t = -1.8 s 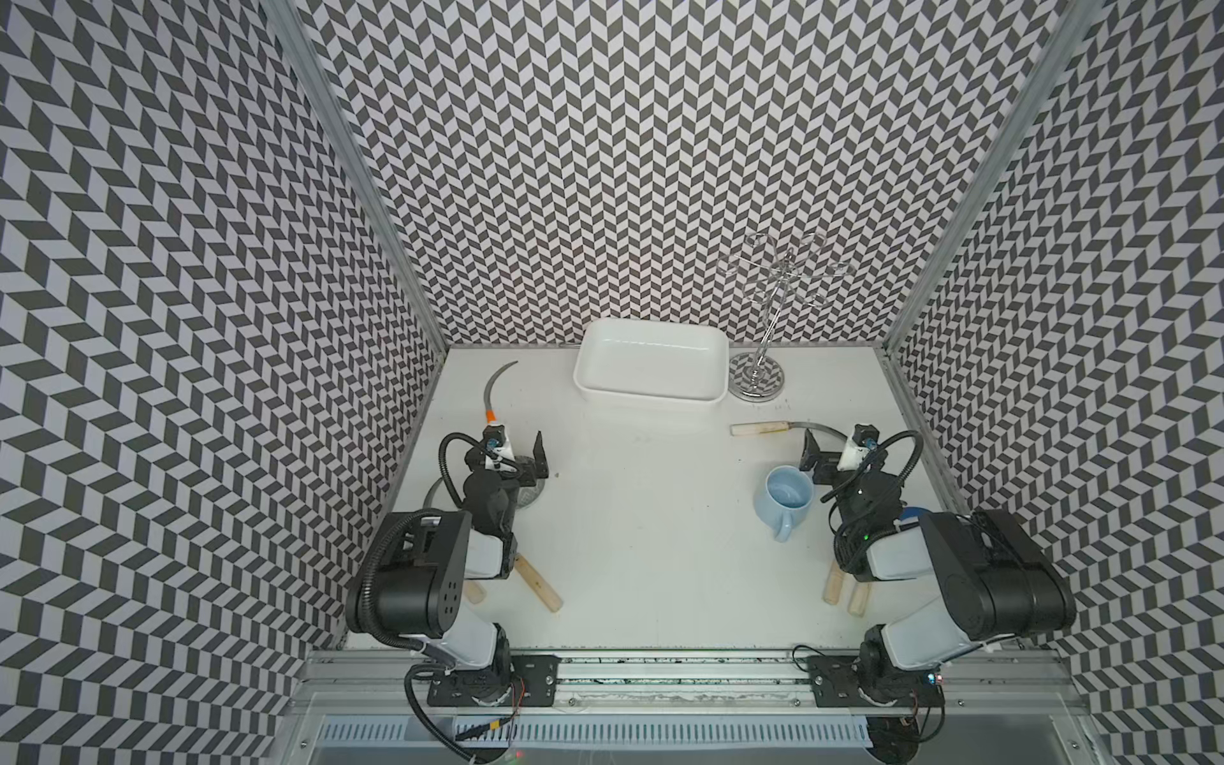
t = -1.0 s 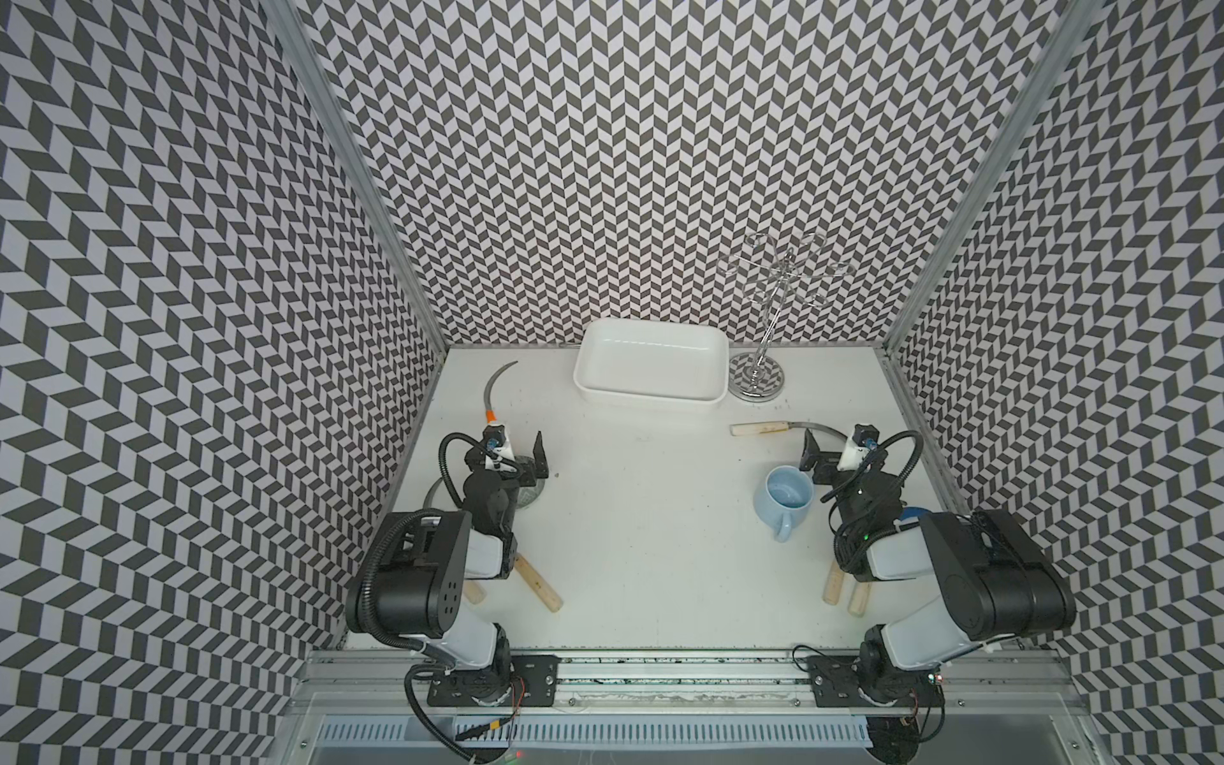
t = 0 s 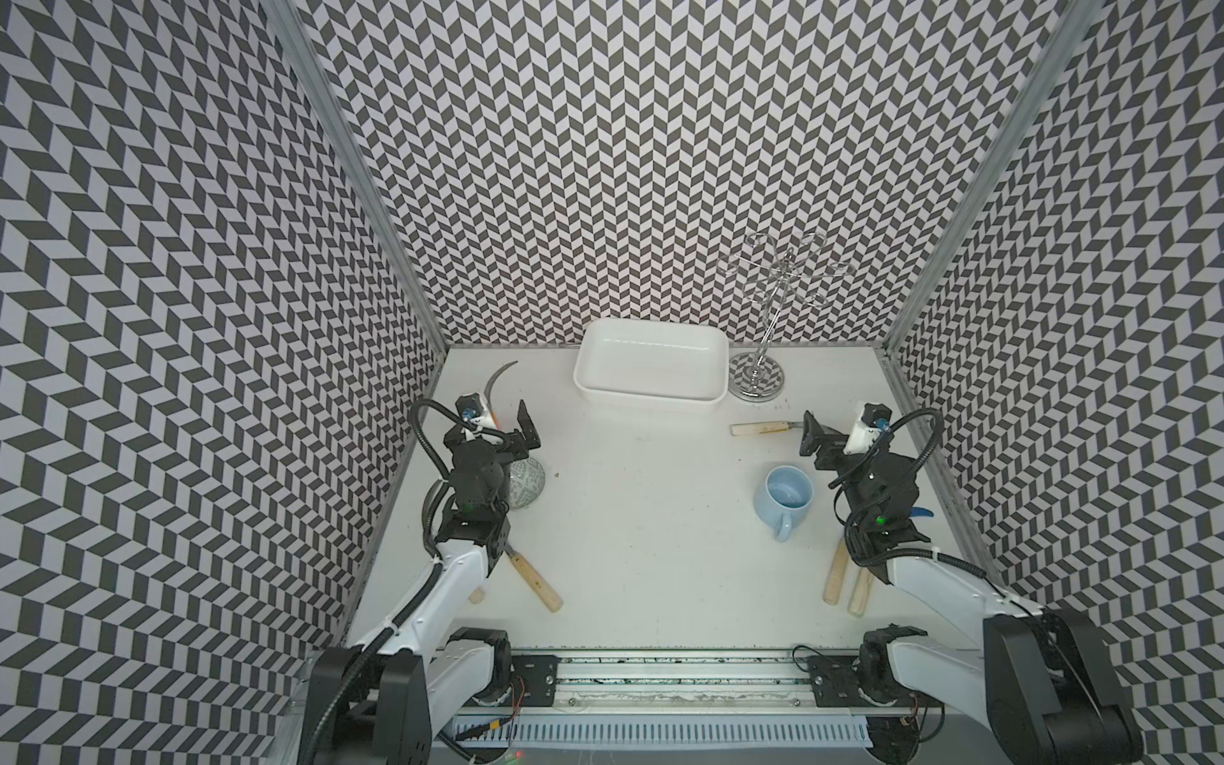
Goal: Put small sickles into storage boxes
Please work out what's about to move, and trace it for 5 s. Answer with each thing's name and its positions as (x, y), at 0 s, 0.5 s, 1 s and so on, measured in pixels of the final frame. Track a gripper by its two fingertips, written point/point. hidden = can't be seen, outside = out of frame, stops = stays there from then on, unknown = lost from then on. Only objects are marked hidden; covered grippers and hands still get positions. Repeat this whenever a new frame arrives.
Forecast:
light blue mug: (784, 499) (784, 499) (784, 499) (784, 499) (784, 499) (784, 499) hidden hidden hidden (808, 484) (820, 471)
robot's left gripper: (468, 415)/(520, 403) (461, 397)/(510, 374) (501, 425)/(546, 400) (517, 482)/(561, 456) (545, 495)/(590, 474) (553, 492)/(596, 472) (553, 495)/(596, 477) (559, 493)/(602, 476) stops
robot's right gripper: (806, 413)/(856, 414) (812, 389)/(863, 398) (815, 380)/(868, 392) (805, 425)/(858, 435) (741, 487)/(786, 489) (716, 521)/(755, 542) (702, 490)/(730, 519) (708, 482)/(735, 514) (737, 467)/(760, 503) (774, 448)/(792, 487) (804, 437)/(822, 477)

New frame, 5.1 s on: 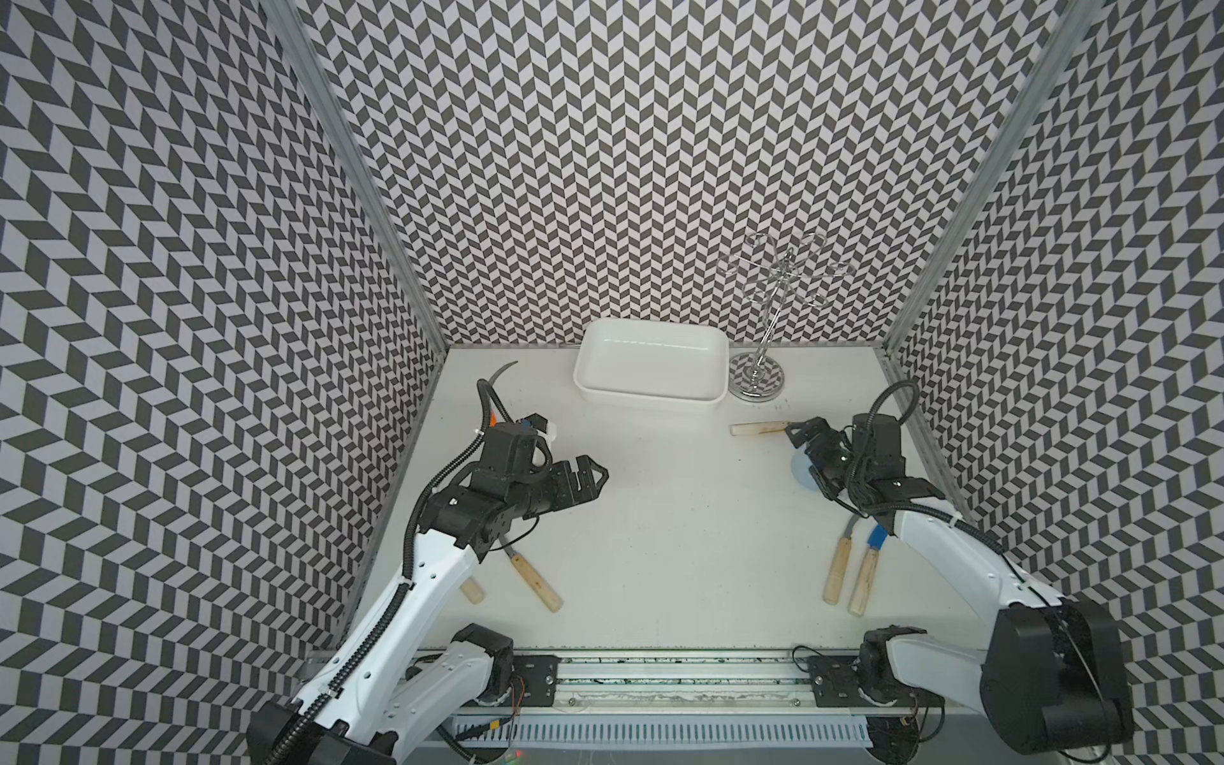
white rectangular storage box: (652, 363) (652, 363) (652, 363) (652, 363) (652, 363) (652, 363) (652, 365) (649, 372) (647, 378) (647, 385) (648, 392)
robot's left gripper: (565, 488)/(607, 474) (561, 485)/(604, 471) (547, 486)/(590, 470) (541, 494)/(584, 475) stops
robot's right gripper: (785, 429)/(808, 466) (744, 382)/(781, 402) (731, 390)/(765, 400) (728, 383)/(757, 391) (721, 372)/(746, 380) (717, 377)/(738, 385) (719, 381)/(732, 386) (718, 384)/(726, 387) (717, 392)/(723, 394) (717, 397)/(721, 399) (724, 408)/(727, 409)

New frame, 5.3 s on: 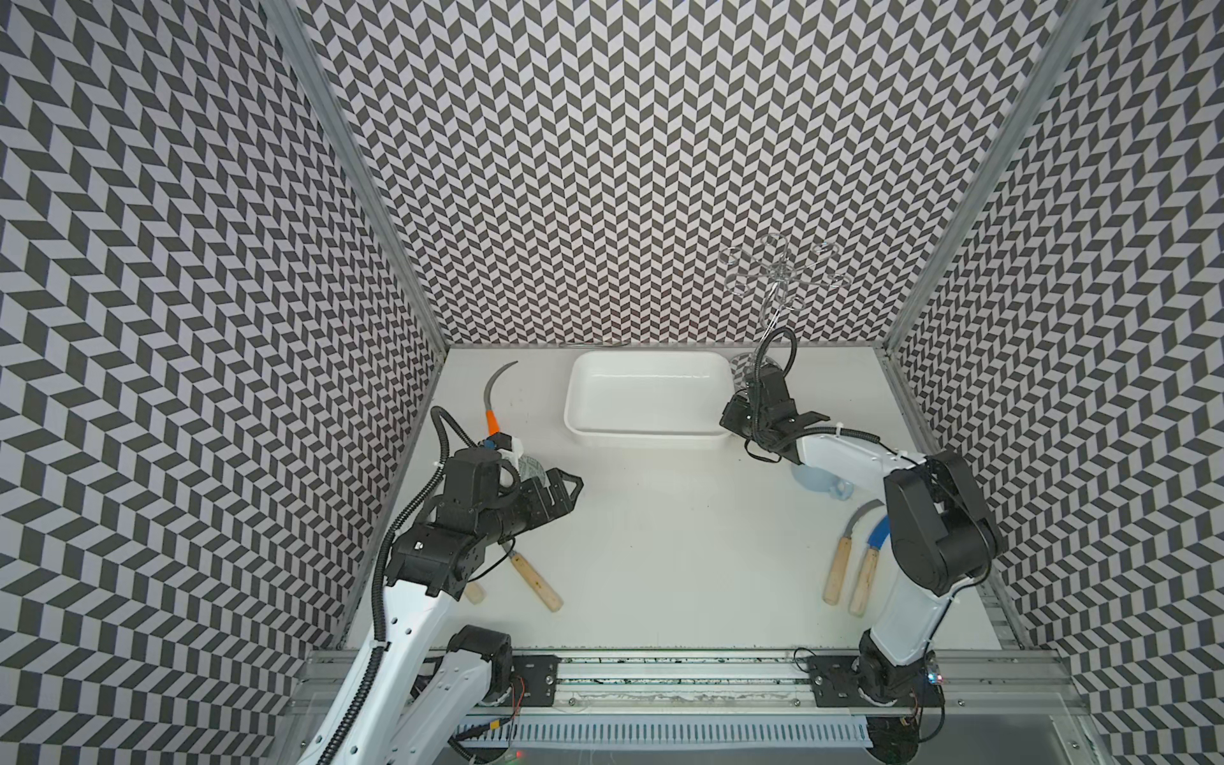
white rectangular storage box: (648, 396) (658, 427) (667, 458) (677, 490) (673, 498) (669, 507) (669, 513) (669, 514) (674, 512) (678, 501) (678, 496)
robot's left gripper: (540, 502)/(581, 482) (538, 478)/(579, 459) (538, 474)/(580, 456) (544, 480)/(586, 464) (551, 487)/(594, 477) (551, 485)/(595, 476) (550, 493)/(594, 482) (557, 558)/(597, 533) (581, 544)/(615, 512) (583, 484)/(615, 452) (580, 448)/(616, 420)
robot's right gripper: (725, 412)/(728, 414) (734, 434)/(738, 437) (744, 487)/(747, 491) (752, 546)/(756, 550) (728, 562)/(732, 566) (743, 563)/(750, 569) (726, 549)/(759, 588) (750, 521)/(778, 568) (737, 472)/(781, 499) (753, 475)/(800, 497) (737, 474)/(784, 491)

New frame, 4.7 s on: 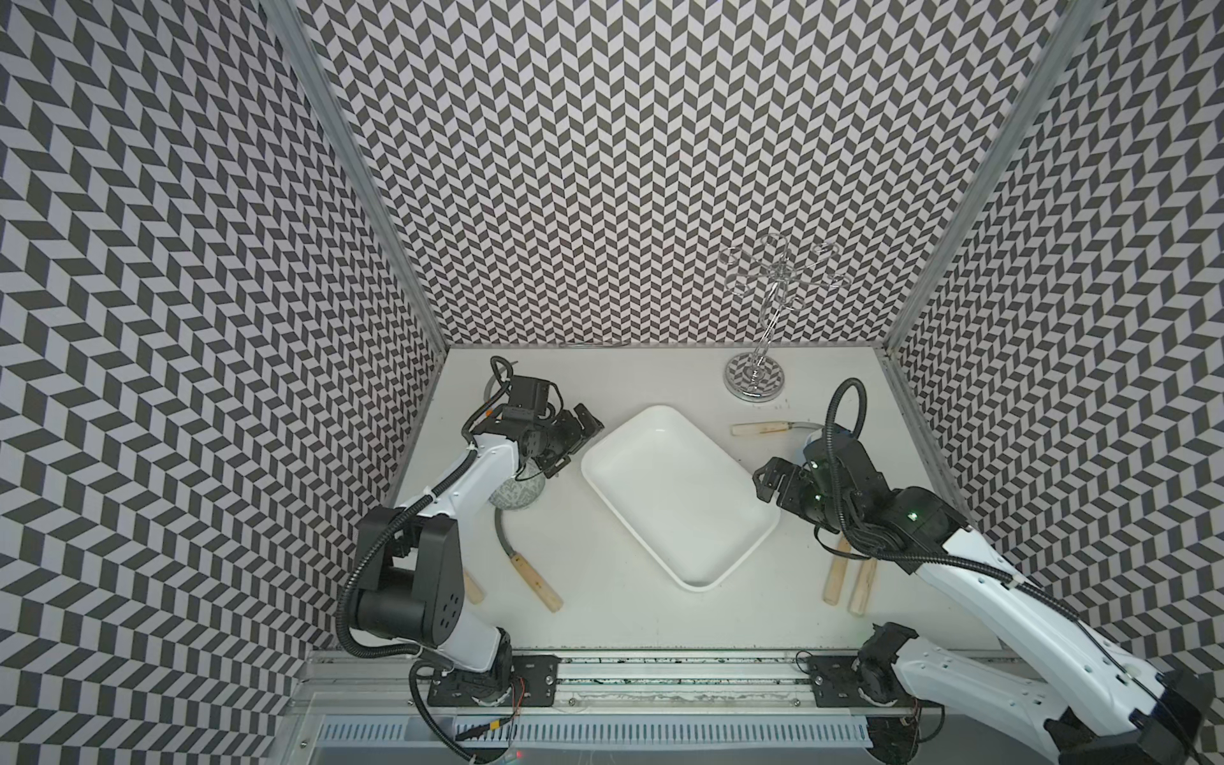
robot's left gripper: (572, 457)/(604, 427) (575, 448)/(612, 421) (580, 449)/(616, 421) (611, 431)/(648, 407) (657, 430)/(696, 413) (664, 434)/(702, 417) stops
robot's right gripper: (756, 475)/(802, 497) (731, 471)/(777, 485) (725, 497)/(769, 512) (754, 485)/(801, 503) (791, 513)/(840, 541) (821, 534)/(867, 565) (821, 536)/(859, 560) (820, 541)/(856, 568) (817, 540)/(850, 565) (815, 529)/(845, 554) (817, 529)/(839, 547)

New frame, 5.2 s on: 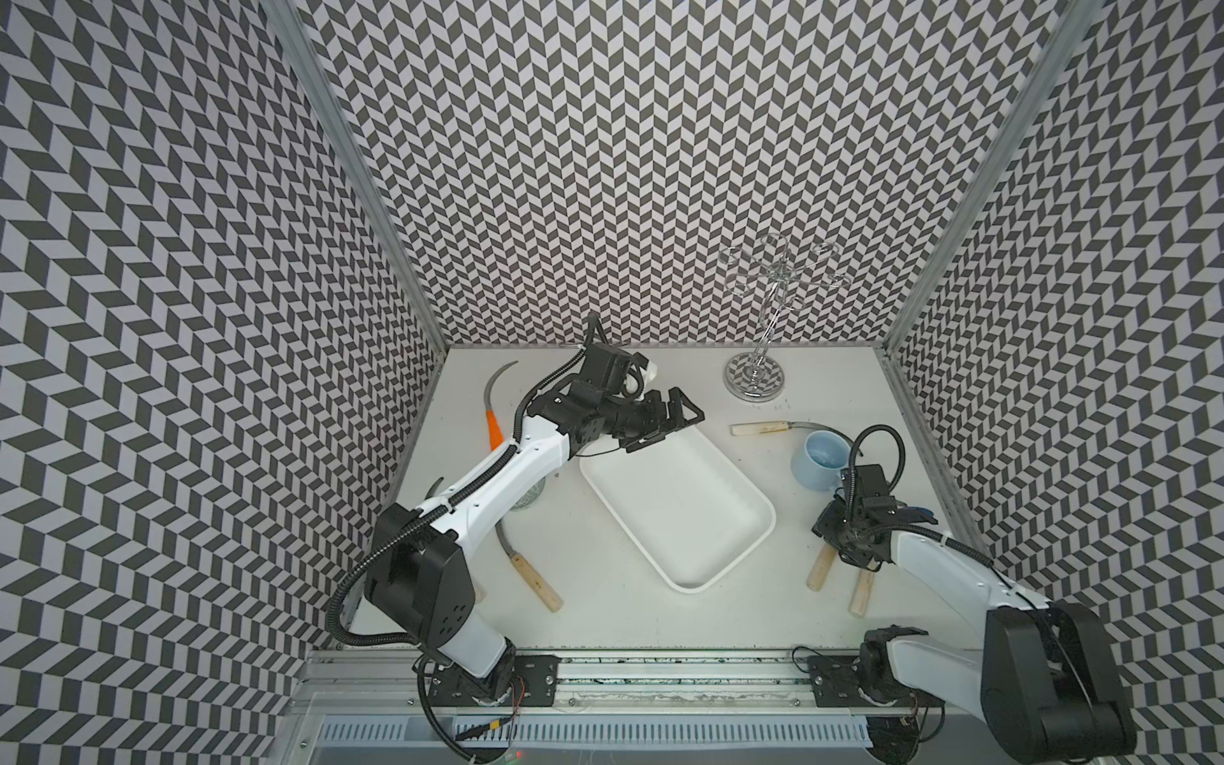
grey-bladed sickle with wooden handle: (845, 539) (841, 533) (841, 532) (841, 532) (845, 549) (849, 542) (856, 534) (862, 521) (858, 514) (854, 502) (854, 498)
blue-bladed sickle with wooden handle: (880, 555) (880, 555) (880, 555) (880, 555) (880, 555) (880, 555) (883, 551) (885, 542) (884, 534) (882, 523) (882, 522)
robot's right gripper: (817, 528)/(839, 545) (821, 528)/(835, 539) (824, 531)/(832, 537) (825, 529)/(833, 535) (832, 545)/(840, 552) (837, 539)/(846, 545) (844, 533)/(854, 539) (850, 515)/(859, 521) (844, 509)/(853, 515) (838, 491)/(846, 497) (841, 490)/(849, 497)

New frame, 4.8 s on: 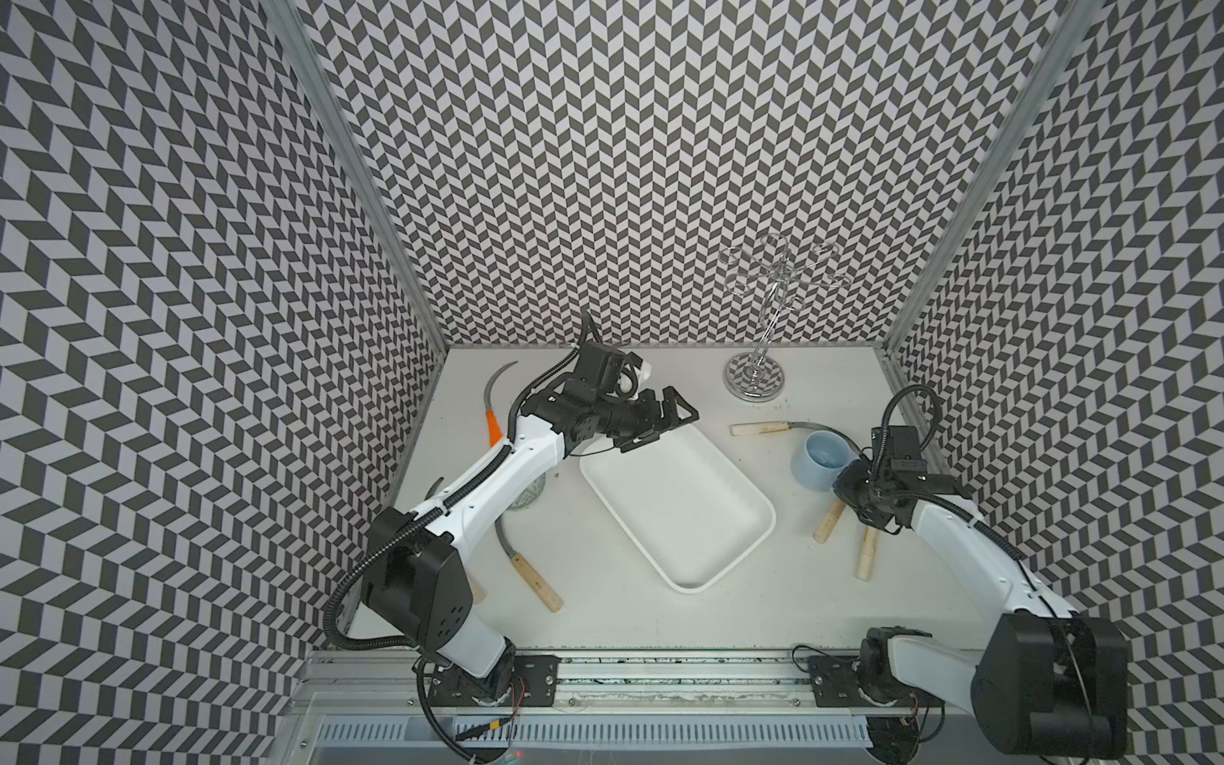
grey-bladed sickle with wooden handle: (855, 495) (853, 504) (852, 503) (852, 482) (853, 464) (837, 458) (799, 448) (745, 464) (693, 483) (661, 496) (658, 499)
robot's left gripper: (661, 434)/(698, 416) (661, 435)/(698, 416) (661, 435)/(698, 417) (662, 434)/(699, 416) (661, 435)/(698, 418) (643, 454)/(680, 435) (609, 458)/(642, 436) (588, 472)/(619, 445) (577, 484)/(604, 452) (562, 496)/(587, 461) (561, 492)/(587, 458)
robot's right gripper: (841, 488)/(849, 495) (841, 497)/(849, 504) (842, 494)/(848, 502) (849, 460)/(855, 467) (848, 453)/(854, 460) (836, 448)/(842, 454) (791, 433)/(798, 438) (734, 458)/(741, 460) (681, 483)/(690, 480) (646, 506)/(654, 500) (645, 514)/(652, 507)

